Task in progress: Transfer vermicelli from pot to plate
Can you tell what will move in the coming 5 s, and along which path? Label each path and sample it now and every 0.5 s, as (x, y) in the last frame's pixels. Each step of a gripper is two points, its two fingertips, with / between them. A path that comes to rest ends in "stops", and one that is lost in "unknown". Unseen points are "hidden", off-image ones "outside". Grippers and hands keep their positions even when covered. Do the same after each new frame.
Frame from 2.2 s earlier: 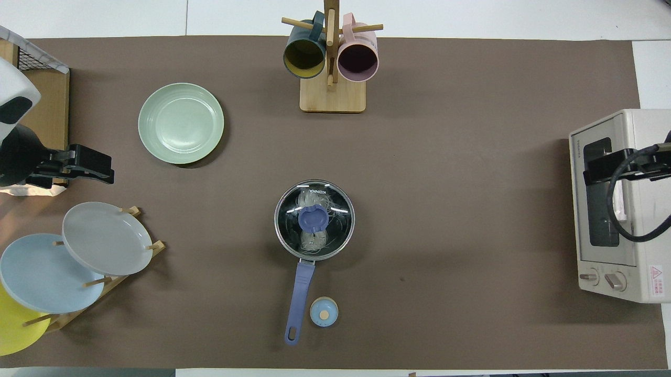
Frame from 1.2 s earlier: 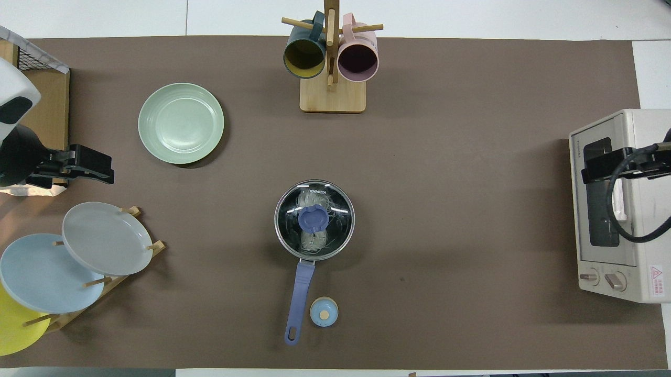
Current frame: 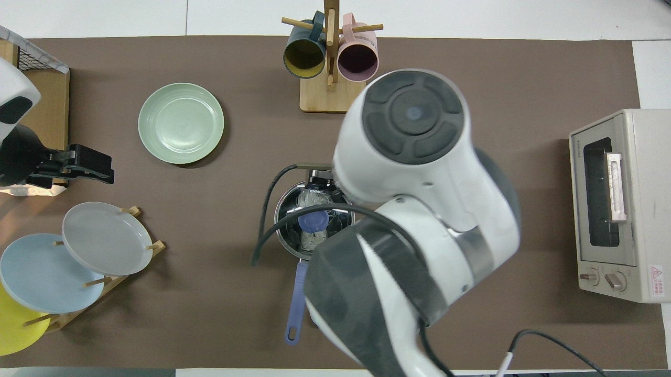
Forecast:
glass lid with blue knob: (315, 219) (315, 219) (315, 219) (315, 219) (315, 219) (315, 219) (315, 219) hidden (411, 160) (484, 158) (491, 174)
robot's left gripper: (107, 176)/(47, 181) (107, 176)/(47, 181) (107, 176)/(47, 181) (107, 176)/(47, 181) (107, 176)/(47, 181) (107, 176)/(47, 181) (107, 176)/(47, 181) (107, 176)/(47, 181) (107, 176)/(47, 181) (107, 176)/(47, 181) (132, 175)/(73, 177)
robot's right gripper: (377, 192)/(325, 187) (345, 199)/(298, 194) (336, 222)/(291, 222) (331, 224)/(288, 226) (330, 220)/(291, 222) (327, 219)/(297, 221) (327, 217)/(298, 218) (357, 188)/(326, 191) (436, 152)/(405, 157) (506, 151)/(477, 156) (511, 168)/(484, 173)

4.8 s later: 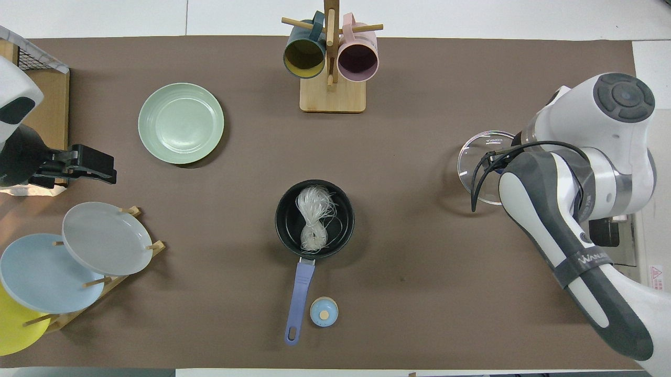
glass lid with blue knob: (495, 168) (490, 180) (490, 185) stops
white vermicelli bundle: (313, 218) (313, 218) (313, 218) (313, 218) (313, 218) (313, 218) (313, 218) (313, 215) (303, 203) (245, 161) (174, 127)
robot's left gripper: (109, 176)/(50, 181) (191, 175)/(135, 179) (296, 189)/(250, 191) (320, 207)/(280, 208) (325, 213)/(285, 215) (330, 218)/(292, 221) (331, 222)/(299, 225) (317, 216)/(309, 216) (301, 197)/(294, 198) (238, 157)/(230, 159) (153, 122)/(146, 124)
robot's right gripper: (516, 161)/(488, 167) (509, 176)/(482, 181) (511, 182)/(483, 187) (529, 176)/(489, 183) (594, 166)/(542, 173) (644, 169)/(583, 176) (651, 174)/(590, 180) (662, 175)/(600, 179) (667, 175)/(606, 179) stops

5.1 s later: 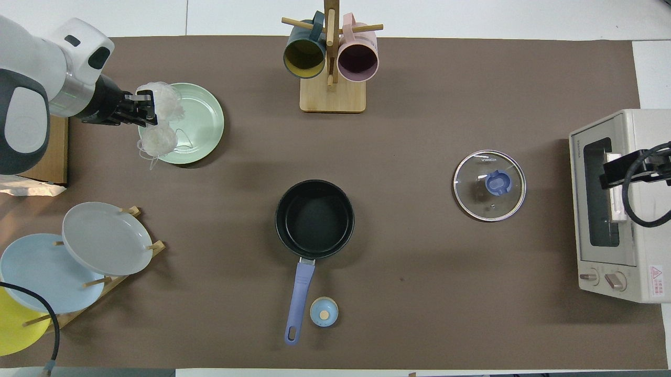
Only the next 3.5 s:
white vermicelli bundle: (158, 119) (178, 126) stops
robot's left gripper: (151, 117)/(145, 119) (169, 120)/(162, 121) (173, 121)/(160, 121) (150, 120)/(104, 120) (108, 152)/(51, 152) (115, 182)/(56, 182) stops

